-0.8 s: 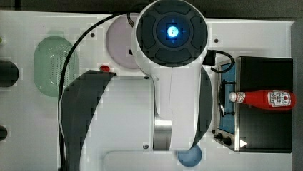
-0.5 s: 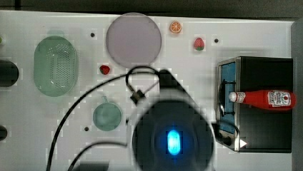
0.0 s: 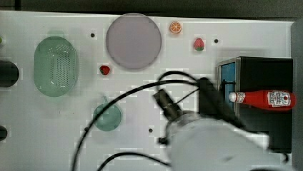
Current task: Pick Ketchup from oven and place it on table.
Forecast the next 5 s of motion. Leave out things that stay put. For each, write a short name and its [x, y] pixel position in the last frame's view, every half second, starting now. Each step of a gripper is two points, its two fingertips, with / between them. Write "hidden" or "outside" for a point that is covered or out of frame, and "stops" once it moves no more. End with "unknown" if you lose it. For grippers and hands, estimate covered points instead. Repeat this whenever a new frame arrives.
red ketchup bottle: [266, 100] [266, 100] [266, 100] [265, 100] [265, 99] [267, 97] [270, 92] [265, 86] [252, 79] hidden [134, 94]
gripper: [189, 134]/[167, 102] [246, 118]/[239, 87] [275, 125]/[273, 96] [282, 112]/[281, 86] [272, 109]/[274, 85] [277, 107]/[280, 87] [278, 105]/[280, 88] [283, 96]/[283, 76] [260, 83]/[253, 58] [162, 74]/[147, 57] [144, 91]/[131, 79]

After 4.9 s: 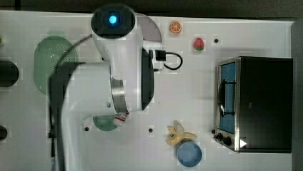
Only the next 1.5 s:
red ketchup bottle: [132, 93] [141, 99] [150, 105] [152, 106]
gripper: [140, 87]/[127, 74] [158, 100]/[147, 89] [166, 109]/[154, 95] [163, 105]/[151, 89]

